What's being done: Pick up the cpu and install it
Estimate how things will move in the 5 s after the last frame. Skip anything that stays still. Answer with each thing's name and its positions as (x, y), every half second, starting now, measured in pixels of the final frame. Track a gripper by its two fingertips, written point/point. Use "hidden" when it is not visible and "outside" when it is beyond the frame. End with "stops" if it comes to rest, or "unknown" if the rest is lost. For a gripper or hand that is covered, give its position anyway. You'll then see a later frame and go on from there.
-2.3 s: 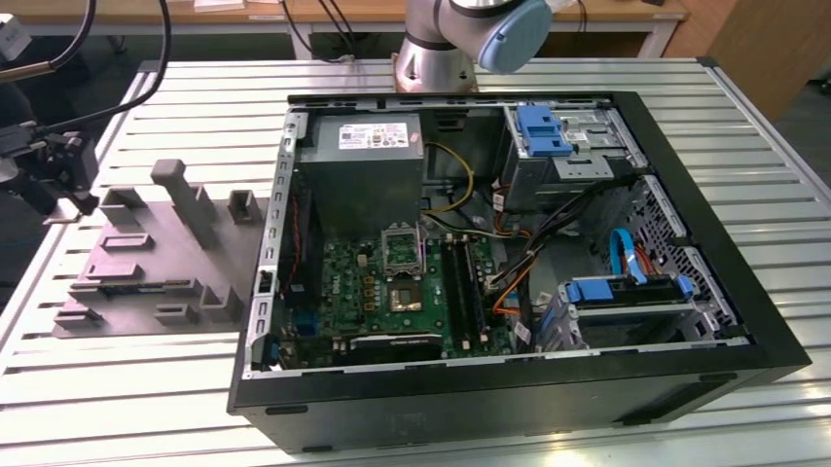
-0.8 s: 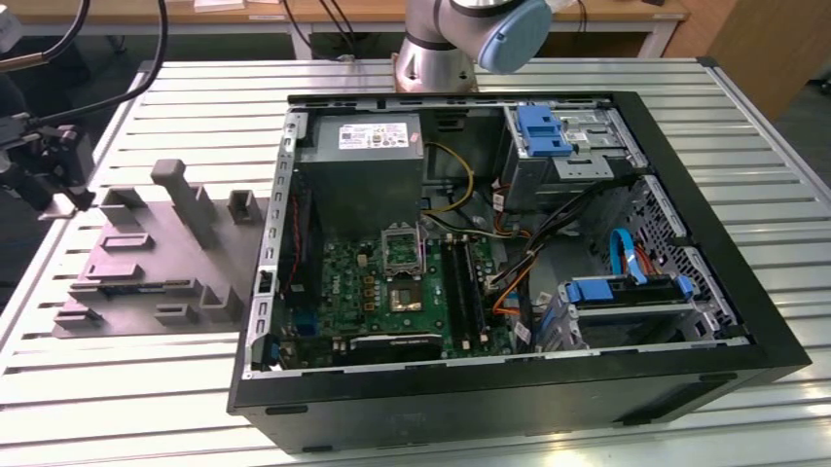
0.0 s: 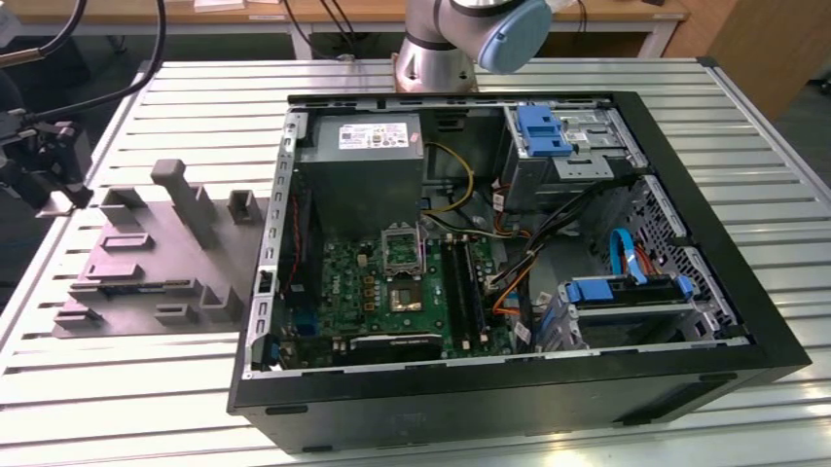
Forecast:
silver square CPU: (56, 204) (54, 203) (52, 201) (51, 200) (49, 199) (48, 197) (46, 196) (45, 195) (43, 193) stops
gripper: (88, 216)/(53, 217) (87, 214)/(51, 216) (85, 213)/(50, 214) (84, 211)/(48, 213) (82, 210)/(46, 211) (81, 208)/(45, 210) (80, 207)/(44, 208) (79, 206)/(42, 207) (77, 204)/(41, 206) stops

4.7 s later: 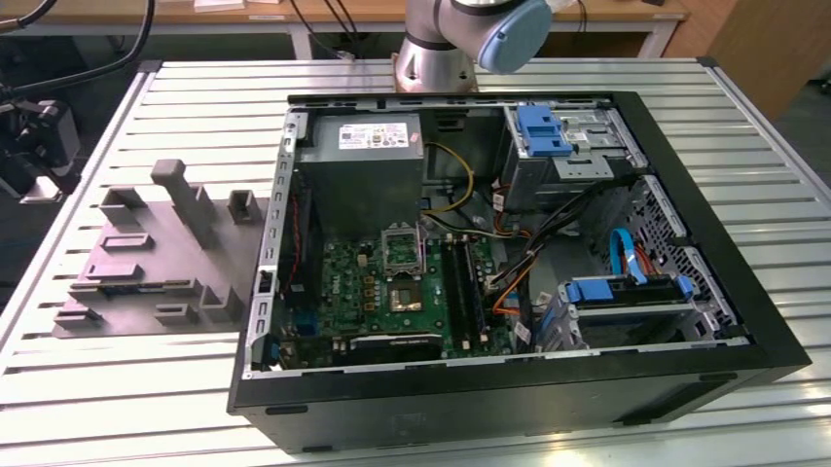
silver square CPU: (40, 191) (38, 188) (36, 186) (33, 184) (31, 182) (29, 179) (27, 177) (24, 176) (22, 174) stops
gripper: (75, 202)/(38, 203) (72, 199)/(36, 201) (71, 197)/(33, 199) (68, 195)/(31, 197) (67, 193)/(29, 195) (65, 191)/(27, 193) (63, 189)/(25, 190) (61, 187)/(23, 189) (59, 185)/(21, 187) stops

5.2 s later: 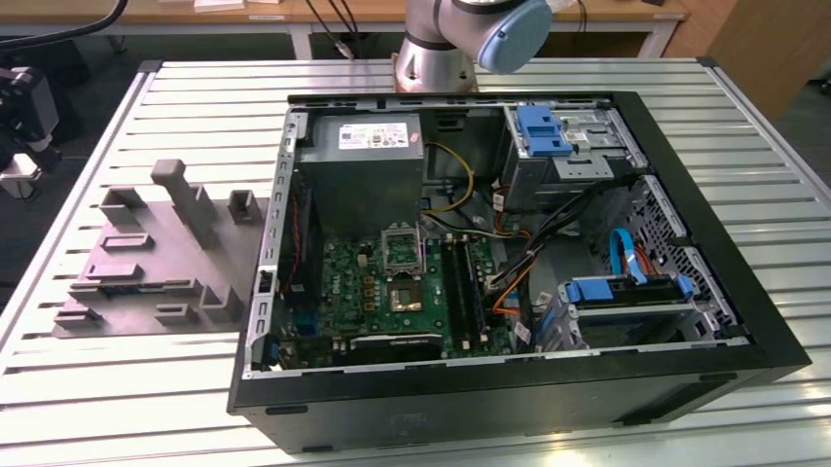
silver square CPU: (18, 167) (16, 165) (14, 163) (12, 160) (9, 158) (6, 154) (4, 152) (1, 148) (0, 144) (0, 139) hidden
gripper: (54, 180)/(15, 181) (52, 178)/(13, 179) (50, 175)/(10, 177) (47, 173)/(8, 174) (45, 171)/(5, 172) (43, 168)/(3, 169) (40, 165)/outside (37, 162)/outside (33, 157)/outside (28, 153)/outside (23, 147)/outside

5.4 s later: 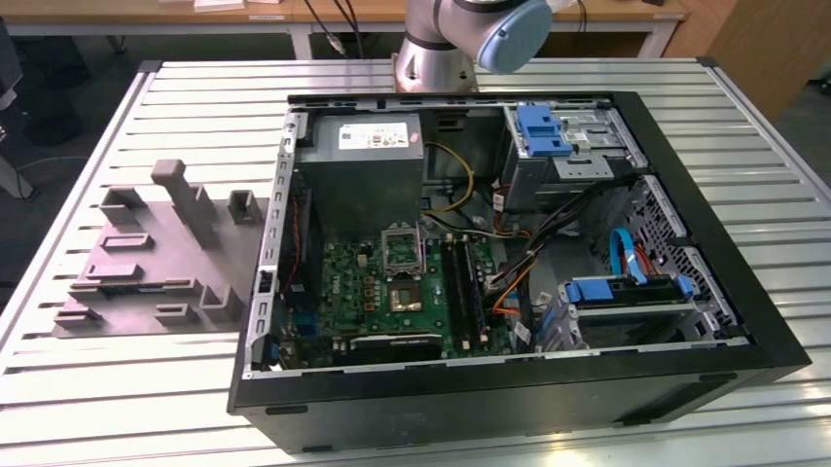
gripper: (20, 144)/outside (19, 143)/outside (18, 143)/outside (20, 143)/outside (42, 142)/outside (44, 142)/(1, 143) (46, 142)/(3, 143) (48, 142)/(5, 143) stops

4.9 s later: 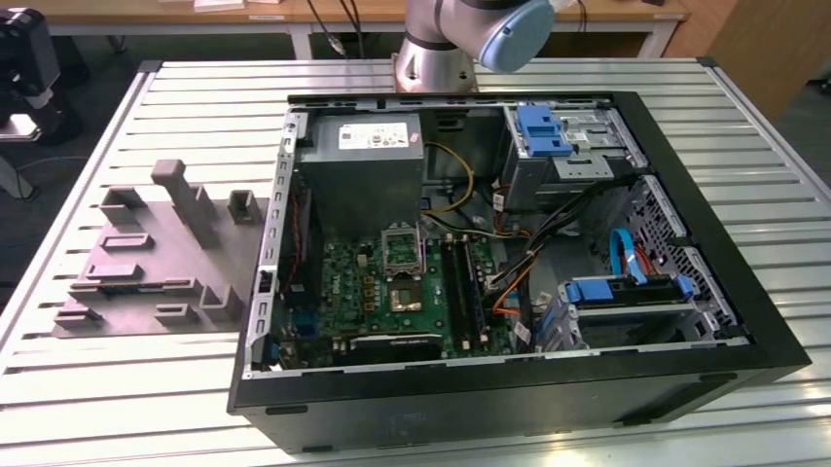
silver square CPU: (18, 127) (20, 127) (22, 127) (24, 127) (26, 127) (27, 127) (30, 127) (31, 127) stops
gripper: (53, 141)/(11, 143) (55, 141)/(13, 142) (57, 141)/(15, 142) (59, 141)/(17, 142) (61, 141)/(18, 142) (63, 141)/(20, 142) (65, 141)/(22, 142) (67, 141)/(24, 142) stops

